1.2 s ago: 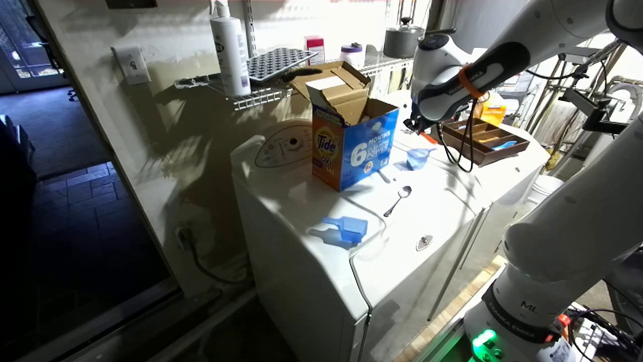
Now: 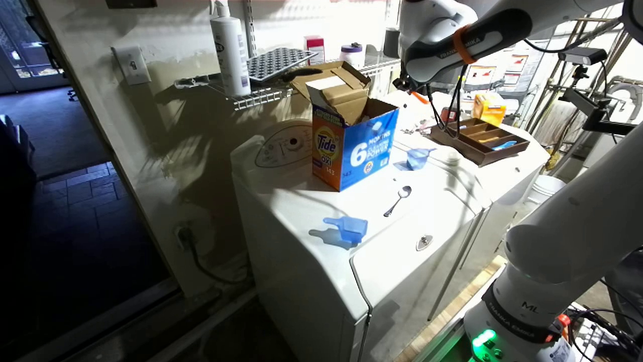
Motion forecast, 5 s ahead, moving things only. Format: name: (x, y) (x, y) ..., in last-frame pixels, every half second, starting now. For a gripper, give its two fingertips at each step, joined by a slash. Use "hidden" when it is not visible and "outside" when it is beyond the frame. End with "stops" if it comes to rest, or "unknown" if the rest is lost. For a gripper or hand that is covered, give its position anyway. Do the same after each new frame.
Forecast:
orange plastic spoon: (417, 96) (411, 91) (406, 87) hidden hidden hidden hidden hidden hidden hidden (407, 82)
gripper: (413, 90)/(409, 92) (398, 81)/(395, 84) (395, 81)/(392, 84) (383, 78)/(381, 82) (377, 73)/(376, 77) (375, 71)/(375, 75) (374, 71)/(374, 75) (373, 70)/(374, 74) (375, 69)/(375, 74) (385, 72)/(384, 76) (395, 79)/(393, 82)

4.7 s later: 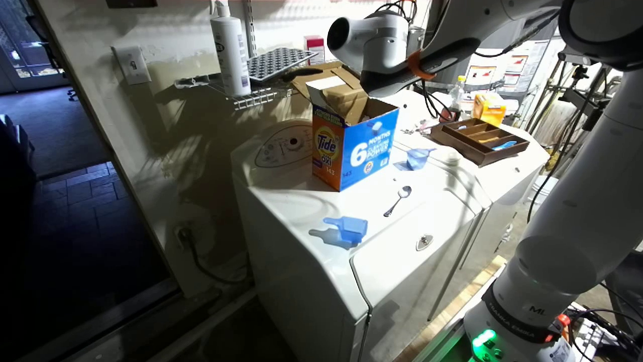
orange plastic spoon: hidden (408, 86) (411, 104) (415, 120) (417, 129) (415, 141) (404, 160) (395, 176) (390, 187) stops
gripper: (390, 76)/(389, 81) (398, 81)/(396, 84) (398, 95)/(395, 97) (410, 111)/(406, 113) (411, 114)/(407, 116) (415, 135)/(412, 137) (407, 158)/(403, 158) (399, 174)/(395, 174) (394, 183)/(390, 182) (393, 188)/(387, 187) (396, 178)/(377, 174)

